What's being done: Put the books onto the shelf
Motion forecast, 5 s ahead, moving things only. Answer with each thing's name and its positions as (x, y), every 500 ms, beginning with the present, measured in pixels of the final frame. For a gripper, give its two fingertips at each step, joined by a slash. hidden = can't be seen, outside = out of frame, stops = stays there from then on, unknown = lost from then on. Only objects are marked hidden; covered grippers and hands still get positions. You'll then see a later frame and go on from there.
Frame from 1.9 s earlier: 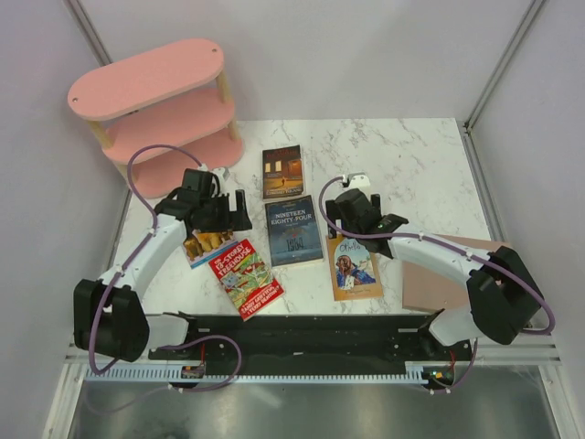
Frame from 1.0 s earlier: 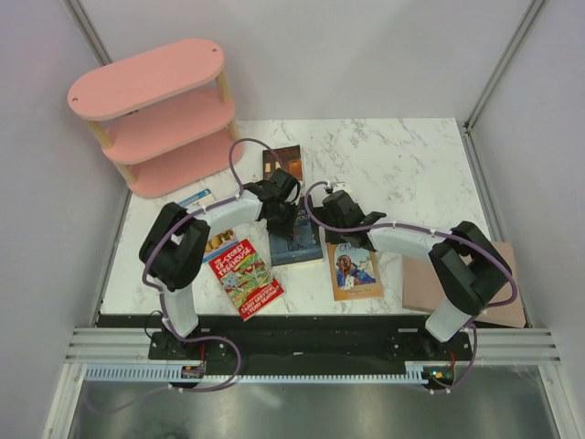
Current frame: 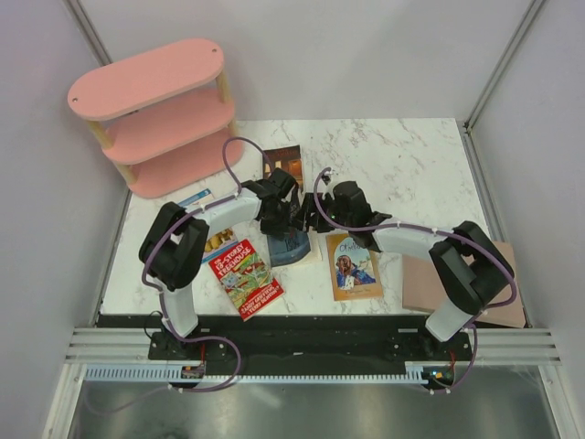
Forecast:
blue Nineteen Eighty-Four book: (292, 230) (292, 230) (295, 223) (298, 212) (297, 203) (296, 194) (298, 186) (294, 172) (259, 115) (212, 52) (168, 43)
robot's left gripper: (282, 239)/(282, 239) (282, 239)/(282, 239) (253, 232)/(282, 233) (258, 237)/(279, 235) (272, 225)/(286, 226) (281, 225)/(291, 227) (300, 229)/(300, 229) (291, 220)/(293, 221) (258, 161)/(261, 161) (210, 88)/(212, 86) (165, 77)/(164, 73)
robot's right gripper: (289, 223)/(305, 222) (290, 231)/(303, 230) (296, 232)/(297, 232) (305, 208)/(306, 208) (304, 204)/(305, 204) (302, 198)/(303, 198) (308, 193)/(309, 193) (310, 189)/(318, 189) (323, 202)/(343, 203) (321, 241)/(343, 239) (314, 248)/(338, 243)

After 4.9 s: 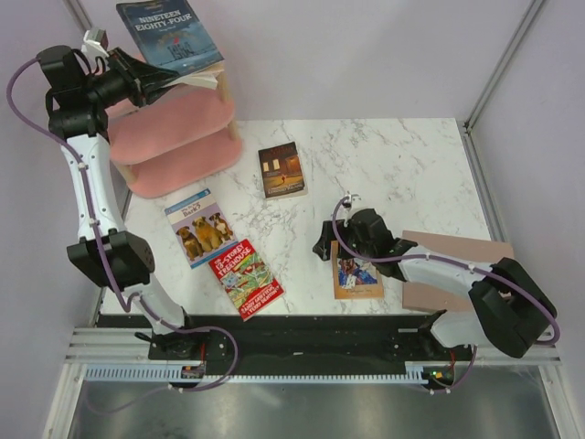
blue Nineteen Eighty-Four book: (172, 41) (155, 51) (143, 63) (136, 72) (131, 74) (138, 71) stops
robot's left gripper: (177, 78)/(177, 74) (152, 77)/(151, 73) (140, 91)/(136, 79) (134, 102)/(129, 72) (117, 103)/(123, 76) (122, 101)/(141, 77) (95, 109)/(120, 85) (205, 124)/(231, 122) (254, 189)/(265, 188) (277, 181)/(277, 181) (278, 186)/(278, 186)
robot's right gripper: (315, 248)/(339, 244) (313, 250)/(337, 246) (312, 250)/(337, 246) (312, 251)/(336, 247) (311, 251)/(335, 246) (310, 251)/(334, 247) (310, 252)/(334, 247) (319, 229)/(345, 227) (299, 189)/(322, 189) (288, 179)/(310, 181) (290, 176)/(302, 178)

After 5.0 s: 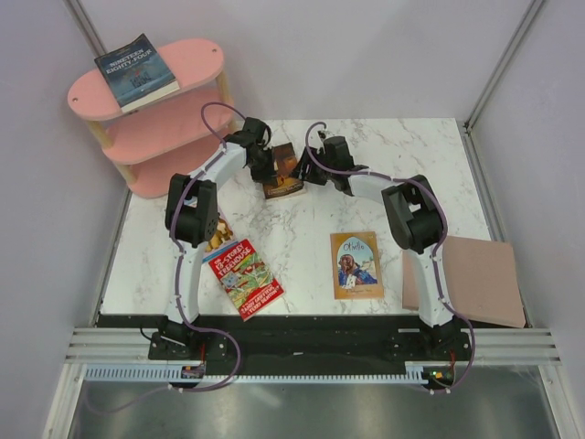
brown and orange book: (282, 171) (279, 171) (278, 171) (290, 167) (299, 169) (299, 172) (300, 172) (288, 133) (228, 60) (158, 40) (133, 54)
robot's left gripper: (278, 186)/(278, 186) (278, 187)/(278, 187) (275, 190)/(278, 190) (247, 202)/(271, 195) (261, 232)/(275, 225) (280, 218)/(291, 214) (298, 206)/(299, 206) (294, 181)/(295, 181) (208, 78)/(209, 77) (147, 77)/(147, 75) (136, 86)/(135, 83)
robot's right gripper: (290, 176)/(302, 178) (276, 173)/(285, 174) (287, 186)/(287, 186) (307, 197)/(307, 197) (313, 183)/(314, 183) (313, 195)/(313, 195) (314, 193)/(314, 193) (313, 194)/(335, 194) (321, 235)/(344, 234) (317, 251)/(341, 249) (313, 258)/(337, 255)

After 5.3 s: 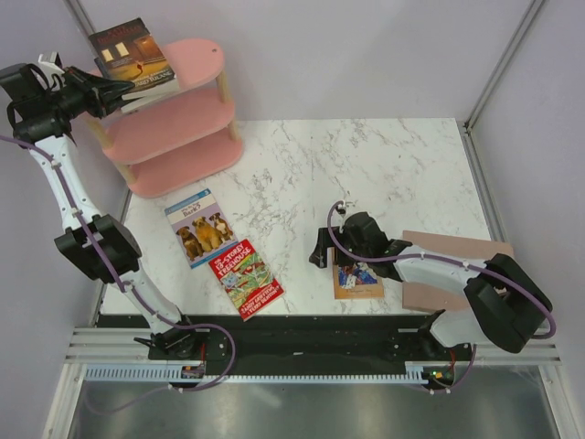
brown and orange book: (133, 59) (132, 58) (132, 64) (130, 67) (127, 69) stops
robot's left gripper: (133, 87)/(132, 85) (132, 86)/(131, 84) (131, 89)/(130, 80) (131, 95)/(128, 70) (121, 95)/(123, 68) (121, 96)/(134, 72) (116, 98)/(135, 75) (113, 123)/(133, 98) (107, 123)/(128, 98) (113, 114)/(117, 111) (118, 119)/(118, 119)

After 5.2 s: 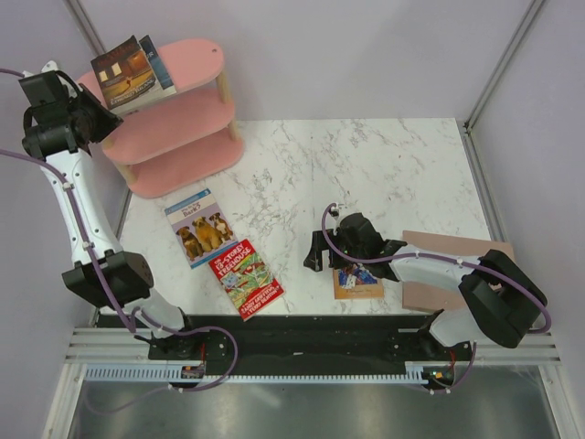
red Treehouse book: (246, 279) (246, 279) (246, 279) (246, 279) (246, 279) (246, 279) (245, 279) (244, 281) (242, 282) (240, 283) (262, 256)
robot's left gripper: (120, 119)/(120, 119) (120, 106)/(120, 106) (128, 116)/(128, 116) (178, 169)/(178, 169) (224, 271)/(224, 271) (229, 290)/(229, 290) (229, 292)/(229, 292) (229, 292)/(229, 292) (225, 295)/(225, 295) (225, 295)/(225, 295) (224, 249)/(251, 240)
robot's right gripper: (305, 263)/(328, 258) (305, 263)/(328, 258) (305, 263)/(328, 258) (300, 255)/(324, 249) (267, 275)/(288, 266) (254, 278)/(273, 272) (251, 277)/(269, 272) (254, 278)/(268, 274) (255, 276)/(259, 275) (243, 280)/(244, 280) (268, 261)/(268, 261)

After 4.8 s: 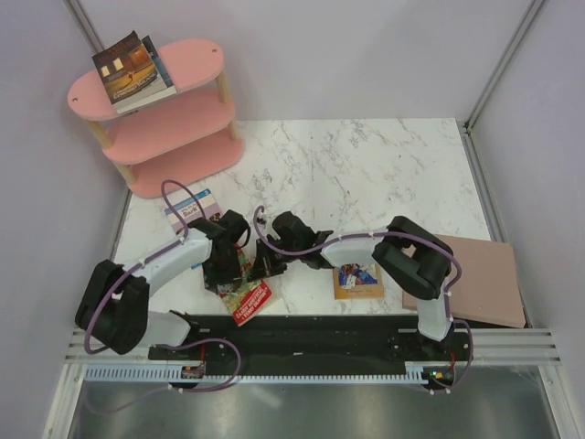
red Treehouse book: (240, 284) (283, 229) (280, 197) (283, 179) (283, 172) (280, 160) (262, 107) (218, 48) (161, 32) (118, 26) (105, 35)
robot's left gripper: (218, 292)/(234, 288) (236, 234)/(259, 225) (255, 224)/(273, 216) (265, 211)/(280, 207) (279, 208)/(281, 208) (279, 206)/(280, 206) (263, 150)/(265, 149) (204, 74)/(205, 72) (138, 57)/(138, 54) (97, 62)/(96, 59) (95, 67)/(94, 64)
robot's right gripper: (250, 279)/(250, 279) (285, 228)/(285, 228) (286, 199)/(286, 199) (292, 183)/(292, 183) (296, 180)/(296, 180) (292, 176)/(309, 176) (306, 187)/(327, 185) (310, 223)/(335, 216) (309, 265)/(337, 253) stops

